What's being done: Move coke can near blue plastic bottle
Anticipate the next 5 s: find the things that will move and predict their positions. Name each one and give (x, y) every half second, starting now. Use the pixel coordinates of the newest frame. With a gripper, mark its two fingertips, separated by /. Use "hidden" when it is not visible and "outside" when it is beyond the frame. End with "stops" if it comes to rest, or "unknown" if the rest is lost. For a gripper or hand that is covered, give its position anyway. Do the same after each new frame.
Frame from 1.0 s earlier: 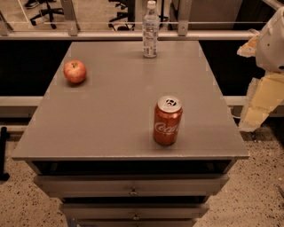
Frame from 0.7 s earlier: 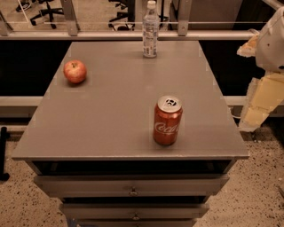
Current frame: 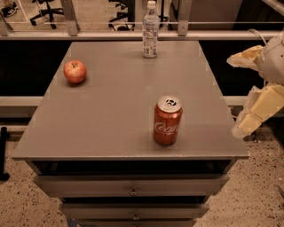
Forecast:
red coke can: (168, 121) (168, 121) (168, 121) (168, 121) (169, 115) (174, 107) (183, 95) (185, 94) (196, 85) (197, 62) (198, 38)
robot gripper with yellow fingers: (228, 61)/(235, 134) (206, 70)/(213, 136) (185, 78)/(190, 139) (175, 87)/(178, 142) (171, 92)/(167, 130) (175, 90)/(166, 115) (184, 78)/(174, 104) (187, 77)/(177, 103) (197, 69)/(187, 94) (198, 48)/(188, 68) (200, 26)/(188, 42)

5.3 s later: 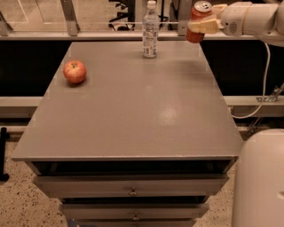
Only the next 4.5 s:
red coke can: (199, 22) (188, 21) (179, 25) (173, 32) (169, 37) (169, 40) (169, 42) (170, 44) stops
robot gripper with yellow fingers: (201, 12)/(189, 25) (190, 11)/(178, 23) (181, 16)/(171, 27) (176, 23)/(165, 34) (171, 28)/(160, 38) (172, 30)/(161, 41) (176, 27)/(161, 45) (180, 24)/(160, 49) (192, 22)/(172, 48) (217, 11)/(196, 39)

